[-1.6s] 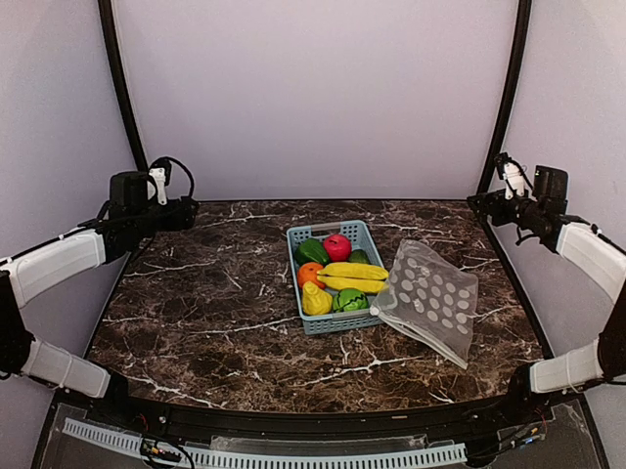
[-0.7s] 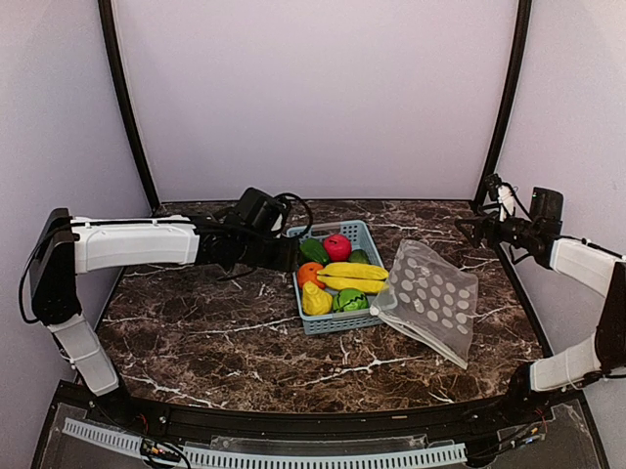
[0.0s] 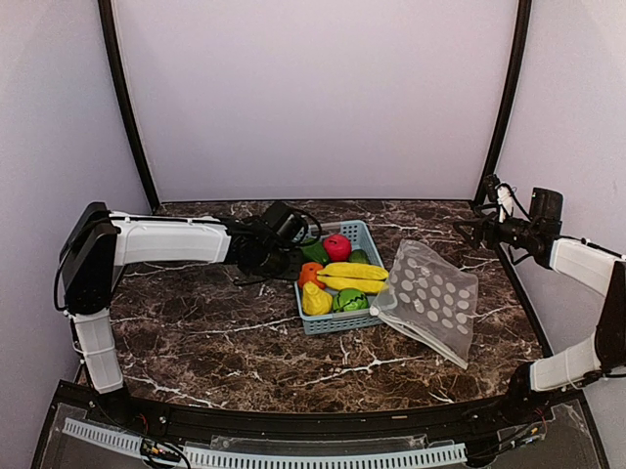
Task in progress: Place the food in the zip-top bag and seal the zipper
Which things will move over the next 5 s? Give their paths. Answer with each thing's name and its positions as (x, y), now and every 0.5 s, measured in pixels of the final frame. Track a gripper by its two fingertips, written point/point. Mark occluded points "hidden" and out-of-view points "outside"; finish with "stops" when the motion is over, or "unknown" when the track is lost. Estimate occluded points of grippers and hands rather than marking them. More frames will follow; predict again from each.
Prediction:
light blue plastic basket: (337, 276) (299, 273) (263, 271) (246, 270) stops
clear polka-dot zip-top bag: (430, 300) (419, 310) (410, 319) (410, 319) (410, 319) (409, 315) (406, 295) (402, 275) (397, 261) (391, 257) (380, 255)
small green toy watermelon: (350, 303) (308, 300) (270, 297) (252, 295) stops
yellow toy pear: (316, 299) (276, 295) (239, 292) (221, 290) stops
yellow toy banana bunch: (353, 277) (312, 275) (275, 274) (256, 273) stops
toy orange: (311, 276) (273, 272) (239, 269) (222, 269) (222, 269) (222, 269) hidden hidden hidden hidden hidden
red toy apple: (336, 247) (303, 246) (271, 244) (252, 243) (252, 243) (252, 243) hidden hidden hidden (252, 243) (252, 243)
dark green toy pepper: (314, 251) (279, 249) (247, 247) (230, 246) (228, 247) (228, 247) hidden hidden hidden hidden hidden
green and orange toy mango: (360, 264) (324, 262) (290, 261) (273, 259) (273, 259) (273, 259) (273, 259) (273, 259) (273, 259) hidden hidden
robot's left gripper: (284, 268)/(295, 269) (276, 263)/(278, 263) (212, 261)/(214, 261) (196, 243)/(211, 243) (184, 238)/(209, 238) (191, 226)/(214, 226) (211, 227)/(232, 230) (256, 227)/(279, 231) (337, 233)/(359, 233) (349, 245)/(367, 243) (356, 239)/(356, 239)
robot's right gripper: (455, 224)/(475, 210) (454, 225)/(474, 210) (453, 230)/(469, 214) (442, 261)/(450, 241) (442, 313)/(443, 295) (420, 359)/(416, 337) (407, 359)/(407, 358) (392, 283)/(392, 283) (385, 253)/(385, 252) (382, 244)/(382, 244) (375, 236)/(380, 227)

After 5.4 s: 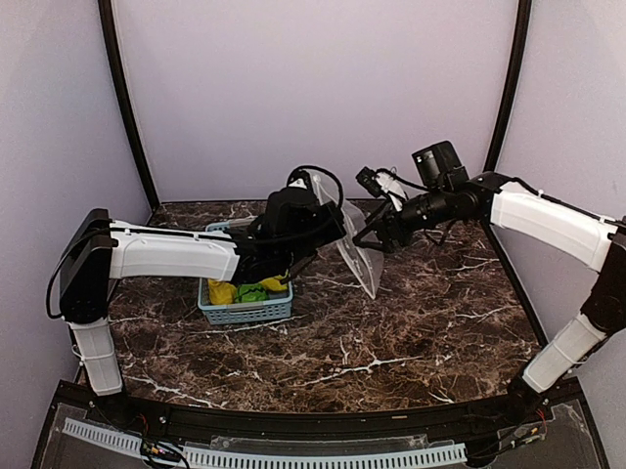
clear polka-dot zip-top bag: (352, 234) (354, 227) (352, 226) (355, 229) (364, 239) (359, 236) (362, 234) (373, 233) (389, 201) (395, 197) (377, 230)
robot's left gripper: (341, 214)/(342, 213) (342, 206)/(342, 206) (345, 205)/(345, 205) (342, 204)/(342, 204) (344, 212)/(344, 212) (348, 213)/(348, 213) (347, 213)/(347, 212) (349, 218)/(350, 218) (353, 209)/(374, 199) (281, 212)/(306, 211) (238, 245)/(266, 252)
robot's right gripper: (356, 241)/(367, 223) (363, 231)/(377, 214) (350, 228)/(371, 199) (359, 217)/(379, 187) (364, 203)/(384, 174) (359, 214)/(379, 181) (357, 233)/(375, 204) (385, 198)/(386, 197) (402, 172)/(403, 172) (406, 171)/(406, 171) (381, 226)/(381, 225)

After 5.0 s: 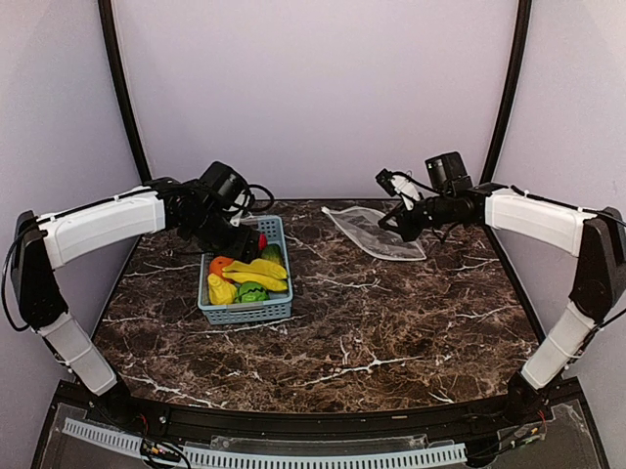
clear polka-dot zip-top bag: (376, 234) (376, 235) (376, 235) (376, 235) (369, 234) (358, 233) (368, 235) (378, 225) (383, 217) (386, 218) (381, 225)
small green toy watermelon: (252, 295) (252, 295) (253, 294) (254, 292) (284, 246) (339, 194) (350, 199) (355, 202) (357, 210) (372, 222) (396, 252)
robot's left gripper: (230, 248)/(257, 255) (232, 277)/(255, 280) (235, 291)/(263, 293) (242, 287)/(265, 291) (266, 231)/(289, 237) (326, 190)/(346, 190) (334, 203)/(356, 203) (339, 204)/(361, 204) (342, 211)/(365, 211) (343, 206)/(370, 203) (346, 207)/(378, 203)
robot's right gripper: (380, 224)/(381, 224) (380, 225)/(380, 225) (379, 226)/(380, 226) (379, 226)/(380, 226) (375, 213)/(375, 212) (364, 215)/(364, 215) (367, 212)/(367, 212) (379, 203)/(379, 203) (375, 197)/(375, 197) (369, 198)/(369, 197) (380, 193)/(380, 193)

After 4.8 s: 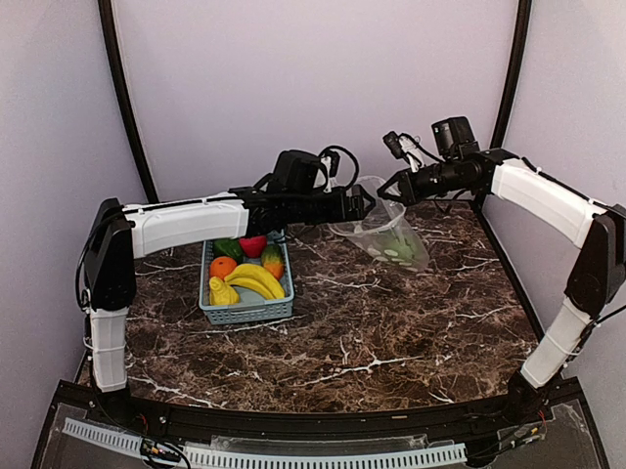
small green toy watermelon: (399, 250) (388, 255) (396, 251) (395, 255) (400, 255) (396, 257) (395, 258) (396, 258) (396, 258) (395, 258) (389, 256)
yellow toy pear: (223, 293) (223, 293) (223, 293) (223, 293) (223, 293) (223, 293) (223, 293) (225, 293) (229, 289) (259, 264) (320, 212)
robot's left gripper: (341, 208)/(374, 204) (314, 192)/(348, 196) (191, 223)/(229, 224) (176, 219)/(205, 224) (204, 269)/(222, 269) (206, 286)/(224, 284) (207, 285)/(225, 284) (214, 281)/(229, 280) (221, 275)/(233, 276) (237, 254)/(249, 257) (302, 193)/(312, 194)
robot's right gripper: (378, 193)/(378, 193) (388, 197)/(388, 196) (403, 190)/(403, 190) (406, 188)/(406, 188) (405, 194)/(405, 194) (404, 195)/(404, 195) (404, 198)/(404, 198) (403, 200)/(404, 200) (403, 201)/(403, 200) (402, 201)/(402, 201) (392, 198)/(393, 197)

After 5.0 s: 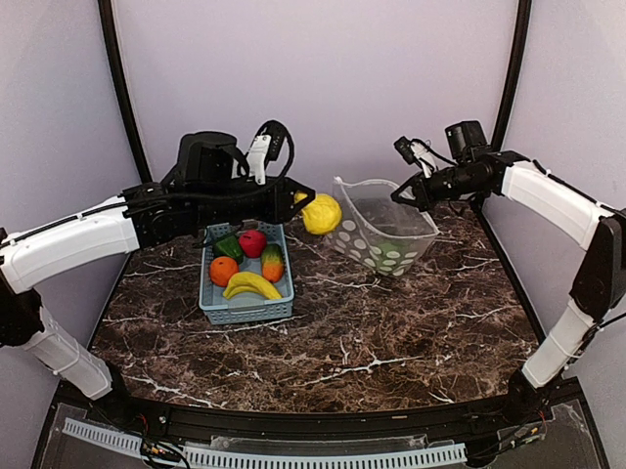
clear polka-dot zip-top bag: (379, 228) (376, 236) (387, 232) (388, 236) (385, 240) stops
small green toy watermelon: (389, 256) (384, 265) (400, 261) (407, 271) (400, 275) stops
yellow toy pear: (319, 212) (357, 200) (365, 213) (379, 242) (372, 255) (364, 261) stops
robot's left gripper: (302, 193)/(312, 194) (346, 173)/(356, 175) (356, 199)/(367, 200) (347, 204)/(369, 207) (364, 198)/(388, 205) (285, 211)/(315, 227) (223, 238)/(244, 254) (222, 267)/(235, 277) (222, 280)/(236, 288) (218, 288)/(233, 297) (222, 290)/(233, 297)
robot's right gripper: (392, 198)/(393, 197) (388, 209)/(388, 209) (393, 199)/(393, 199) (391, 199)/(392, 198) (394, 205)/(394, 205) (399, 209)/(399, 209) stops

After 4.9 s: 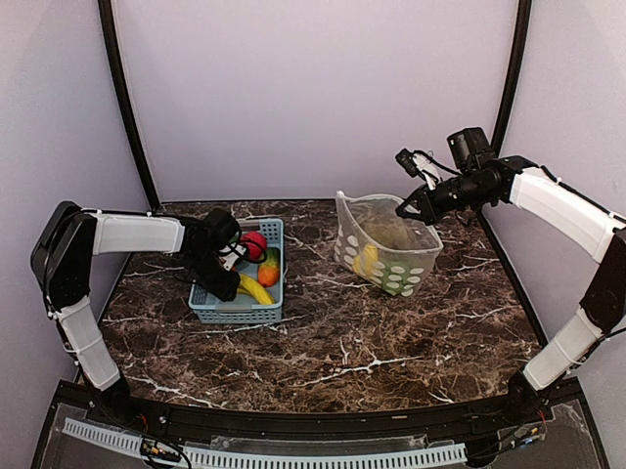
clear polka-dot zip-top bag: (386, 243) (386, 243) (386, 244) (376, 233) (374, 232) (375, 237) (378, 237) (379, 237) (382, 236) (395, 225) (394, 237)
small green toy watermelon: (397, 276) (397, 276) (396, 276) (385, 263) (384, 262) (389, 268) (392, 268) (392, 267) (397, 262) (413, 251) (422, 253)
yellow toy pear: (365, 262) (365, 262) (364, 263) (353, 252) (351, 252) (355, 258) (361, 257) (363, 256) (365, 254) (379, 241) (393, 244)
yellow toy banana bunch: (246, 287) (250, 274) (249, 257) (284, 200) (325, 181) (362, 184) (373, 198) (371, 229) (370, 252) (382, 247) (386, 246)
robot's left gripper: (220, 290)/(233, 298) (223, 285)/(228, 288) (216, 269)/(221, 272) (245, 211)/(251, 214) (294, 174)/(300, 178) (335, 187)/(340, 191) (321, 194)/(326, 198) (347, 202)/(354, 216) (343, 182)/(362, 208) (286, 193)/(314, 215) (242, 262)/(269, 275)
robot's right gripper: (398, 212)/(398, 212) (398, 212)/(398, 212) (397, 212)/(398, 212) (388, 191)/(388, 191) (379, 196)/(379, 195) (382, 198)/(382, 198) (386, 198)/(386, 197) (385, 197)/(386, 197) (385, 198)/(386, 197) (412, 178)/(412, 178) (391, 218)/(391, 218)

